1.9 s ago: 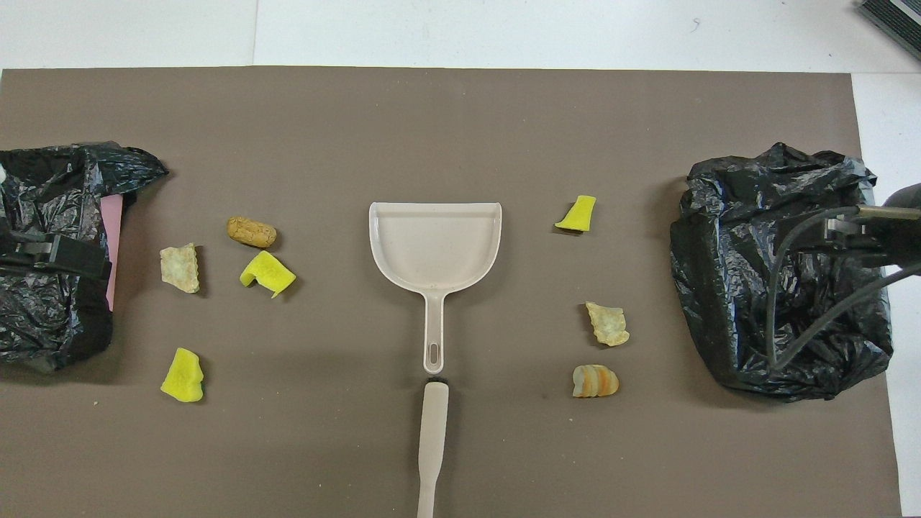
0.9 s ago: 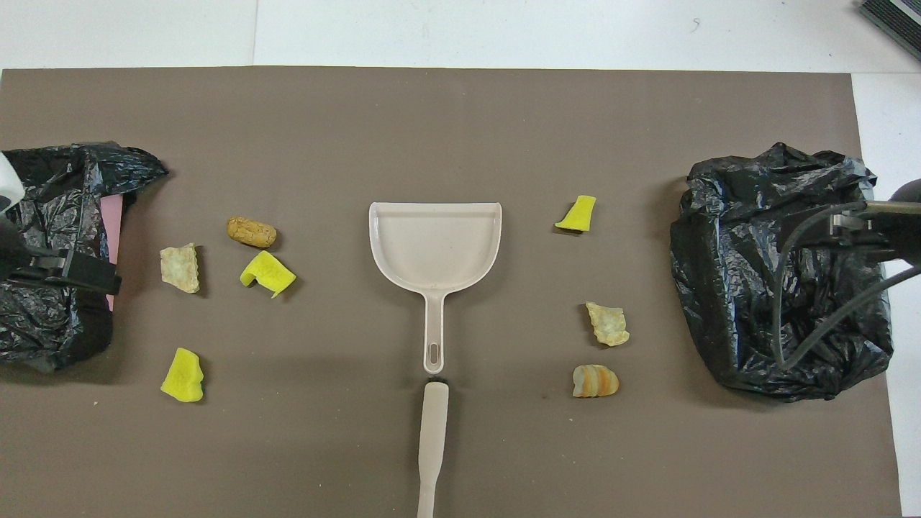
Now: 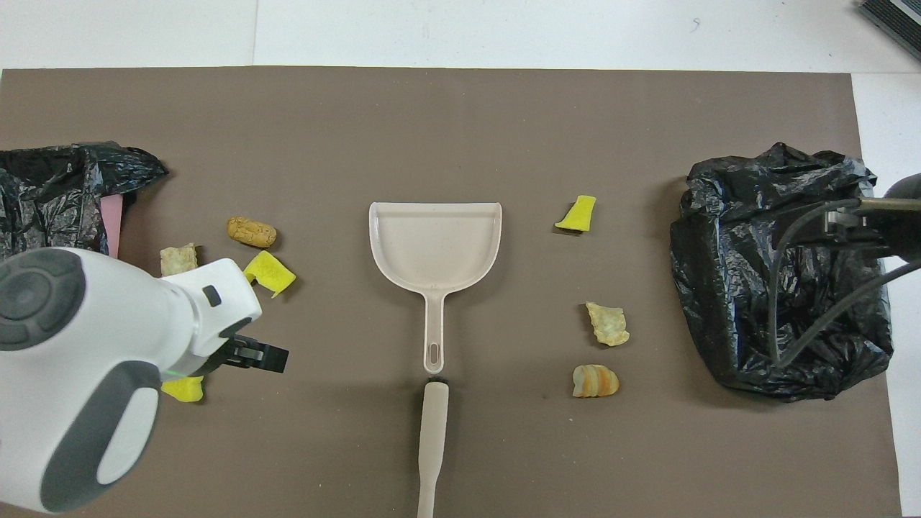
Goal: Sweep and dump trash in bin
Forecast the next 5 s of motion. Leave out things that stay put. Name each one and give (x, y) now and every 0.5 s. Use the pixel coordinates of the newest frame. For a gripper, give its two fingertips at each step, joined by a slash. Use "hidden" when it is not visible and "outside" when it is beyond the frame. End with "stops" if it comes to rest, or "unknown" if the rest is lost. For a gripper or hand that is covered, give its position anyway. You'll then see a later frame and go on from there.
beige dustpan: (435, 265) (435, 265) (435, 265) (435, 265) (435, 265) (435, 265) (435, 265) (435, 265) (435, 255) (436, 240) (437, 222)
beige hand brush: (430, 463) (430, 463) (430, 463) (430, 463) (429, 462) (414, 451) (369, 421) (328, 408) (254, 393) (199, 387) (158, 412)
robot's left gripper: (275, 359)/(211, 345) (353, 420)/(296, 403) (436, 483)/(380, 468) outside/(405, 506) (441, 512)/(418, 507) (417, 495)/(402, 493) (368, 452)/(353, 450) (311, 441)/(294, 440) (257, 429)/(239, 430) (198, 426)/(180, 435) (179, 455)/(161, 464)
robot's right gripper: (863, 248)/(778, 240) (815, 241)/(733, 239) (671, 228)/(600, 227) (523, 264)/(461, 261) (468, 291)/(411, 289) (457, 310)/(413, 310) (451, 322)/(411, 321) (447, 332)/(416, 331) (441, 330)/(423, 329) (475, 295)/(458, 301) (514, 265)/(503, 280)

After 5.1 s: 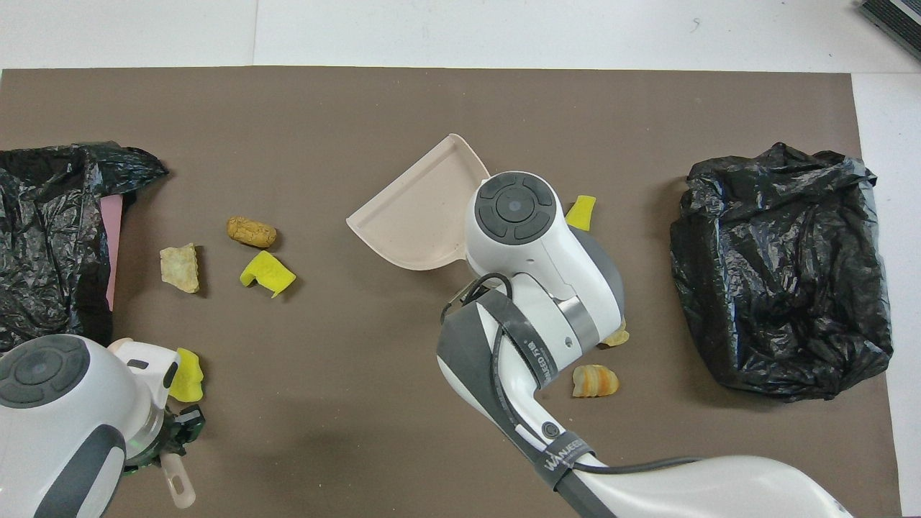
beige dustpan: (437, 219) (450, 239) (457, 256) (464, 265) stops
beige hand brush: (150, 417) (185, 383) (199, 318) (163, 281) (124, 275) (175, 275) (225, 280) (308, 301) (328, 304) (358, 288) (323, 271)
brown nugget: (252, 232) (252, 232) (252, 232) (252, 232) (252, 232) (265, 230) (302, 226) (341, 220) stops
pale ridged pastry piece: (180, 268) (180, 268) hidden (194, 248) (194, 248) (218, 246) (268, 253) (352, 274) (377, 276) (431, 265) (432, 265)
notched yellow sponge piece: (268, 273) (268, 273) (289, 266) (299, 262) (299, 262) (299, 262) (321, 270) (390, 291) (414, 296) (471, 282) (472, 282)
chunky yellow sponge piece: (183, 376) (201, 334) (236, 295) (252, 276) (252, 276) (252, 276) (271, 285) (347, 305) (373, 309) (428, 304) (429, 304)
robot's left gripper: (182, 452)/(165, 460) (215, 398)/(199, 404) (239, 341)/(223, 346) (182, 319)/(165, 323) (132, 310)/(115, 312) (179, 311)/(163, 311) (235, 319)/(220, 317) (309, 339)/(295, 337) (402, 361)/(387, 362) (363, 320)/(348, 323) (287, 287)/(272, 290)
robot's right gripper: (520, 260)/(511, 275) (535, 232)/(535, 249) (538, 240)/(540, 257) (540, 247)/(542, 264) (541, 257)/(541, 275) stops

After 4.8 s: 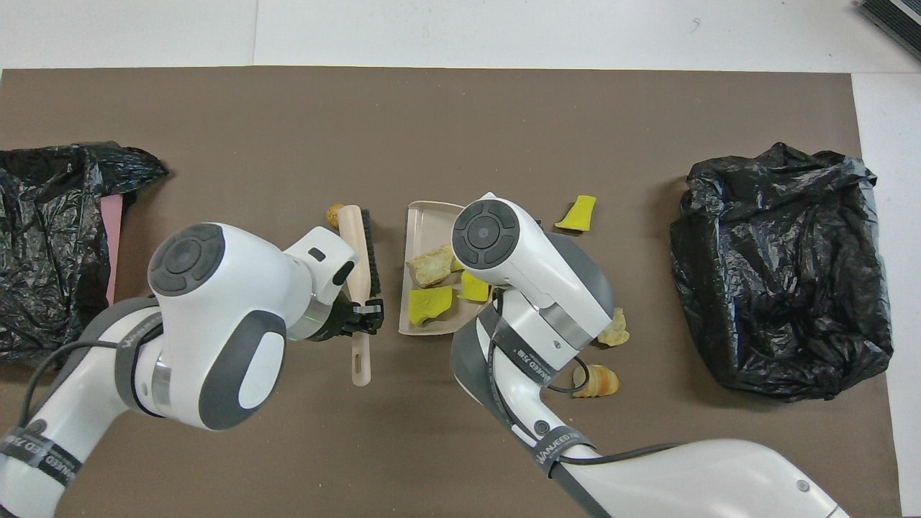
beige dustpan: (462, 269) (462, 269) (462, 269) (462, 269) (473, 257) (520, 225) (608, 205) (720, 212) (800, 246) (817, 274) (844, 280)
beige hand brush: (358, 288) (271, 247) (340, 270) (362, 284) (360, 299) (347, 329) (379, 381) (400, 412) stops
brown nugget: (348, 220) (348, 220) (386, 231) (415, 239) (445, 230) (493, 196) (585, 175) (705, 179) (783, 212) (796, 238) (815, 238)
pale ridged pastry piece: (432, 265) (432, 265) (432, 265) (437, 267) (451, 256) (495, 225) (584, 207) (698, 211) (774, 243) (788, 269) (806, 267)
notched yellow sponge piece: (472, 282) (472, 282) (472, 282) (473, 283) (485, 271) (533, 242) (625, 228) (738, 241) (815, 278) (833, 305) (857, 301)
chunky yellow sponge piece: (429, 304) (429, 304) (429, 304) (430, 305) (440, 293) (482, 263) (566, 246) (671, 248) (746, 276) (763, 302) (788, 301)
robot's left gripper: (313, 298)/(298, 301) (285, 283)/(271, 285) (343, 306)/(328, 304) (390, 339)/(375, 335) (347, 331)/(332, 330) (357, 371)/(340, 371) (395, 429)/(379, 430) (417, 439)/(389, 443) (402, 362)/(347, 374) (344, 286)/(286, 298) (239, 257)/(175, 264)
robot's right gripper: (539, 262)/(538, 279) (539, 262)/(538, 280) (539, 263)/(538, 280) (539, 263)/(538, 280) (545, 258)/(542, 275) (607, 228)/(603, 246) (724, 217)/(717, 236) (845, 260)/(834, 279) outside/(912, 330) outside outside

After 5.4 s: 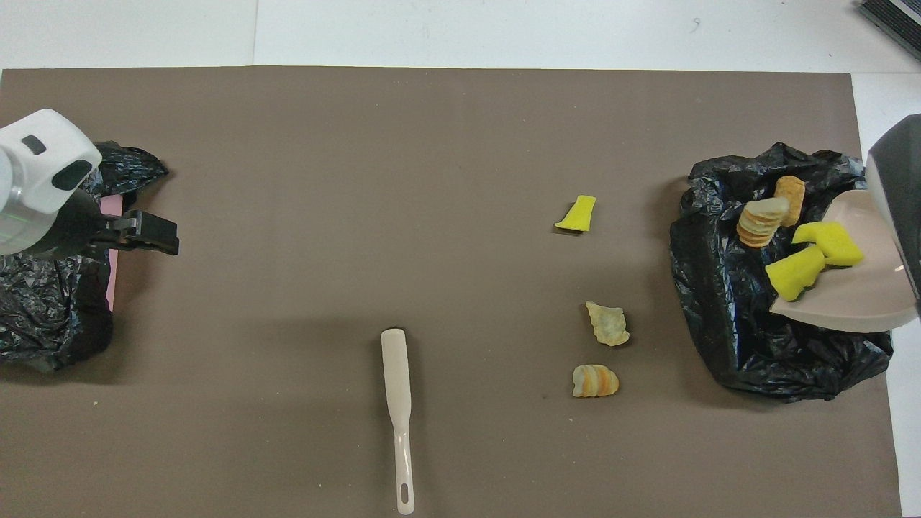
beige dustpan: (861, 266) (861, 265) (817, 239) (708, 182) (596, 141) (486, 149) (425, 179) (398, 199) (394, 206) stops
pale ridged pastry piece: (761, 220) (727, 211) (727, 211) hidden hidden (727, 211) stops
notched yellow sponge piece: (829, 242) (788, 244) (789, 246) hidden hidden (790, 248) stops
chunky yellow sponge piece: (794, 272) (776, 302) (779, 319) stops
robot's left gripper: (166, 244)/(95, 249) (108, 242)/(32, 248) (99, 247)/(19, 253) (93, 253)/(12, 254) (92, 258)/(11, 259) (91, 258)/(10, 259) (92, 262)/(11, 263) (92, 262)/(11, 263) (95, 263)/(14, 263) (126, 254)/(49, 251) (241, 233)/(176, 221)
robot's right gripper: outside outside outside (812, 239)/(792, 255) (660, 225)/(638, 235) (515, 234)/(496, 239) (430, 258)/(412, 259) (409, 269)/(391, 270) (414, 265)/(382, 266) (410, 285)/(364, 284) (418, 403)/(368, 407)

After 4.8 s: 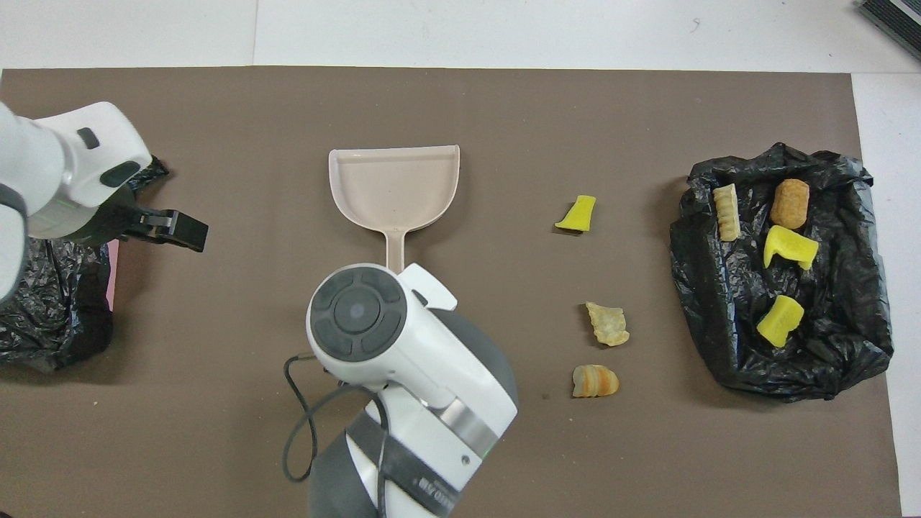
beige dustpan: (394, 206) (394, 206) (394, 206) (394, 206) (406, 200) (359, 169) (330, 162) (280, 182) (308, 232) (369, 293) (397, 313)
beige hand brush: (399, 413) (399, 413) (399, 413) (399, 413) (399, 413) (412, 427) (442, 428) (552, 416) (614, 413) (620, 416) (586, 379)
pale pastry piece: (607, 324) (607, 324) (607, 324) (607, 324) (607, 324) (607, 324) (607, 324) (607, 324) (607, 324) (604, 322) (578, 309)
orange striped pastry piece: (594, 381) (594, 381) (594, 381) (594, 381) (594, 381) (594, 381) (594, 381) (594, 381) (594, 381) (592, 380) (568, 363)
robot's left gripper: (200, 241)/(130, 231) (313, 228)/(255, 214) (391, 239)/(337, 227) (415, 267)/(373, 258) (390, 255)/(372, 250) (325, 225)/(307, 218) (220, 218)/(204, 204) (200, 237)/(192, 219) (245, 258)/(244, 238) (287, 299)/(287, 279) (320, 322)/(320, 302)
robot's right gripper: (417, 364)/(366, 367) (429, 430)/(382, 436) (426, 444)/(382, 450) (421, 454)/(383, 457) (412, 458)/(397, 459) (416, 478)/(400, 477) (507, 476)/(491, 471) (582, 453)/(567, 446) (618, 469)/(603, 462) (616, 465)/(601, 458) (577, 422)/(563, 416)

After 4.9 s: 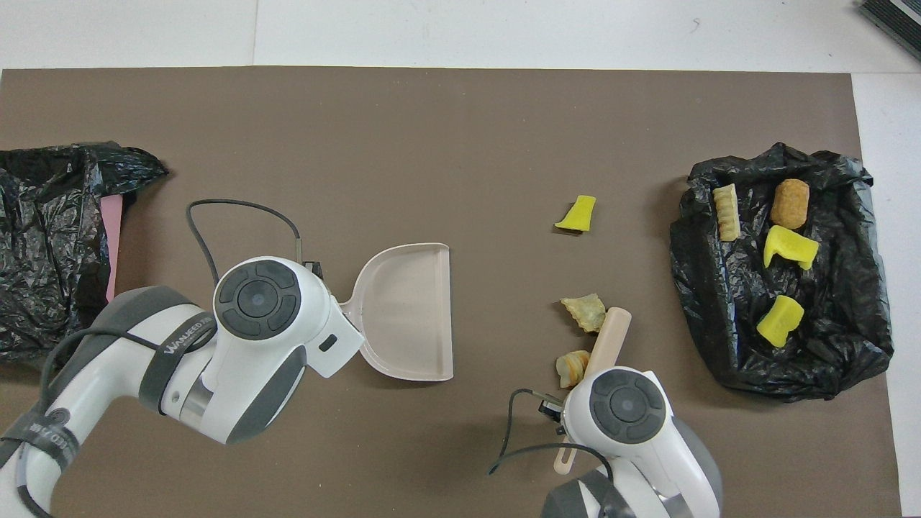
beige dustpan: (394, 312) (414, 321) (419, 320) (420, 306) (413, 301) (407, 298) (403, 307) (403, 305) (399, 296) (382, 280) (360, 259)
beige hand brush: (593, 386) (538, 328) (512, 335) (455, 356) (496, 311) (533, 277) (613, 224) (560, 251) (499, 282) (437, 314) (432, 345)
small yellow sponge wedge: (577, 214) (577, 214) (577, 214) (577, 214) (577, 214) (577, 214) (571, 219) (541, 239) hidden hidden hidden
pale pastry piece: (584, 312) (528, 285) (500, 288) (453, 269) (446, 265) (443, 263) (422, 266) (422, 264) (424, 258) (407, 251) (386, 226)
orange striped pastry piece: (574, 368) (523, 322) (499, 325) (432, 337) (427, 336) (426, 334) (416, 339) (419, 337) (420, 330) (399, 316) (376, 295)
robot's left gripper: (317, 320)/(317, 300) (339, 335)/(338, 316) (348, 338)/(345, 319) (349, 333)/(345, 314) (341, 328)/(337, 310) (338, 331)/(332, 313) (330, 348)/(323, 331) (334, 346)/(326, 329) (343, 334)/(337, 316) (311, 309)/(307, 291) (280, 285)/(276, 266)
robot's right gripper: (583, 429)/(570, 422) (527, 371)/(514, 364) (466, 408)/(453, 402) (451, 409)/(436, 407) (537, 328)/(522, 329) (638, 261)/(622, 265) (632, 261)/(618, 266) (567, 299)/(553, 304) (500, 360)/(486, 365) (487, 372)/(471, 375) (481, 402)/(464, 402)

